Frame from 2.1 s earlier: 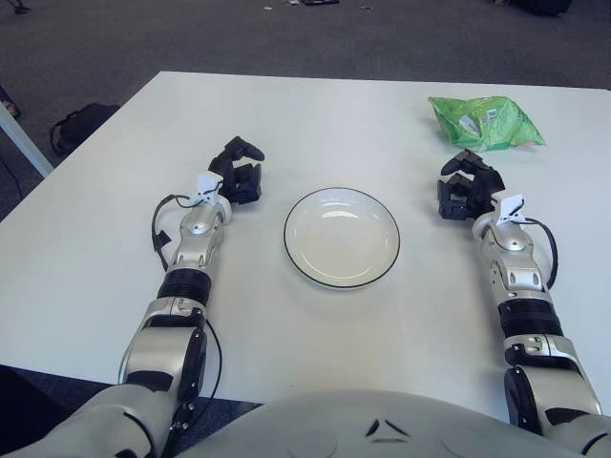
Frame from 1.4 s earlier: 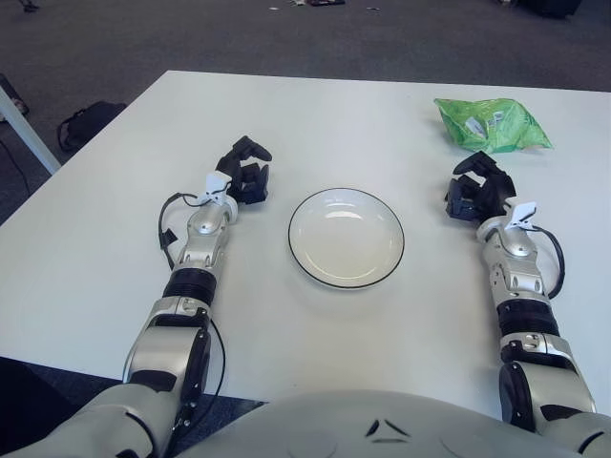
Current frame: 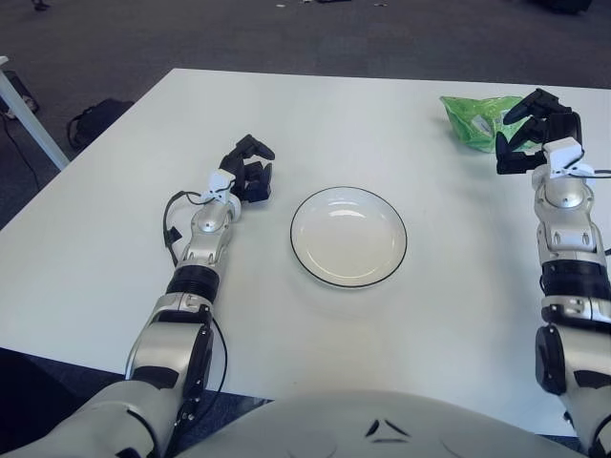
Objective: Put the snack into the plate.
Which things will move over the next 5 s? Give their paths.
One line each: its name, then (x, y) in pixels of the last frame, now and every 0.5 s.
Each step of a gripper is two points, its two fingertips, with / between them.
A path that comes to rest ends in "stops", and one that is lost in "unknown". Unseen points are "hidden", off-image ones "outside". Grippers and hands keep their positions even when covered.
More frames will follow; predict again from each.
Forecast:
green snack bag: (495, 122) (495, 122) (495, 122) (495, 122) (495, 123) (492, 123) (487, 126) (473, 133) (449, 138) (444, 139) (444, 139)
left gripper: (270, 163)/(274, 157) (269, 163)/(273, 157) (268, 163)/(272, 157) (269, 163)/(273, 157) (270, 164)/(274, 157) (270, 164)/(273, 157) (270, 164)/(273, 157) (268, 163)/(271, 155) (261, 162)/(263, 153) stops
right gripper: (498, 133)/(504, 122) (490, 123)/(502, 110) (479, 116)/(497, 97) (476, 122)/(492, 101) (470, 134)/(484, 114) (468, 143)/(475, 126) (472, 147)/(473, 129) (470, 146)/(464, 126) (455, 136)/(444, 113) (454, 128)/(446, 102) (455, 120)/(454, 90)

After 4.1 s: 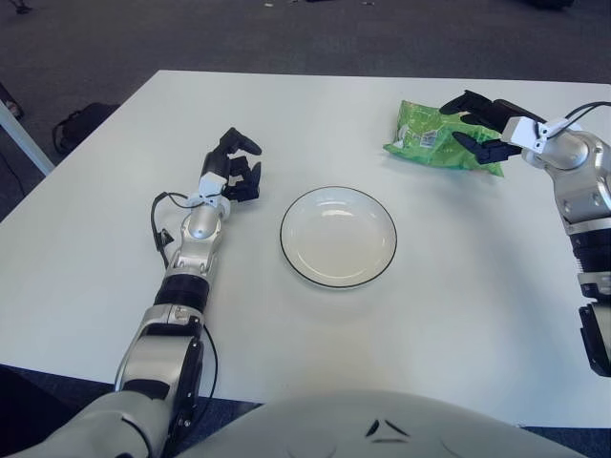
right gripper: (453, 134)/(440, 111) (454, 126)/(448, 99) (455, 119)/(455, 88) (453, 116)/(458, 82) (439, 133)/(446, 93) (432, 142)/(437, 103) (425, 151)/(428, 112) (420, 159)/(422, 119) (423, 159)/(427, 121) (426, 160)/(432, 122) (429, 158)/(432, 119)

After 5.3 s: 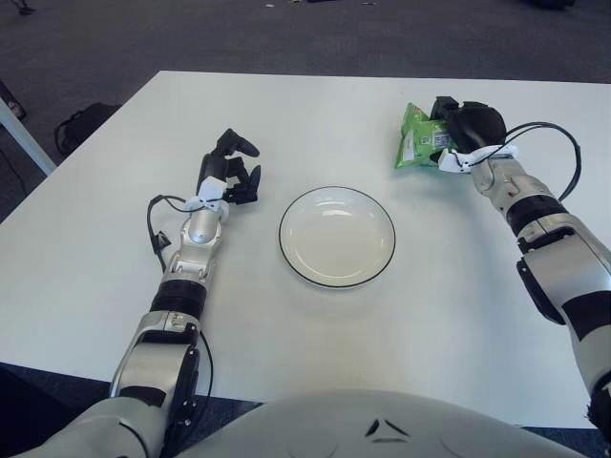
green snack bag: (446, 137) (436, 127) (426, 116) (391, 138) (360, 167) (352, 193) (354, 211) stops
right gripper: (431, 156)/(432, 115) (421, 141)/(423, 99) (411, 126)/(415, 82) (387, 157)/(372, 108) (371, 188)/(339, 146) (368, 215)/(330, 180) (378, 237)/(322, 195) (388, 238)/(318, 190) (414, 207)/(333, 155) (460, 147)/(371, 91) (519, 77)/(418, 57)

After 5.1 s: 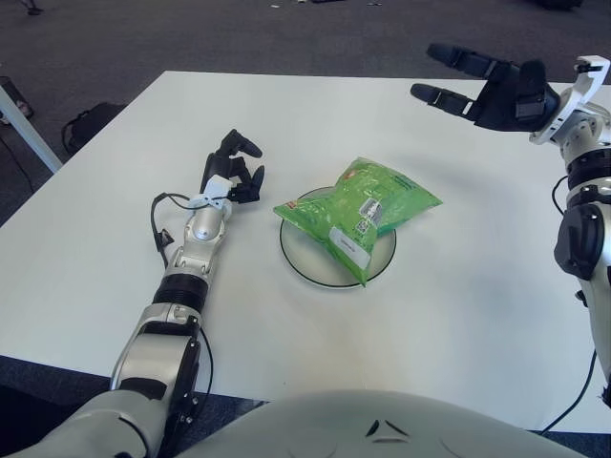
left gripper: (263, 166)/(262, 156) (260, 165)/(259, 155) (258, 165)/(257, 155) (258, 165)/(257, 155) (257, 164)/(256, 155) (254, 163)/(254, 153) (250, 162)/(251, 152) (247, 160)/(248, 151) (244, 159)/(245, 149) stops
right gripper: (531, 63)/(428, 50) (502, 96)/(448, 89) (482, 120)/(461, 117) (473, 132)/(463, 130) (465, 145)/(465, 142) (457, 152)/(461, 148) (448, 160)/(453, 155) (444, 166)/(449, 161) (442, 172)/(447, 166) (436, 170)/(441, 168) (434, 171)/(437, 169)

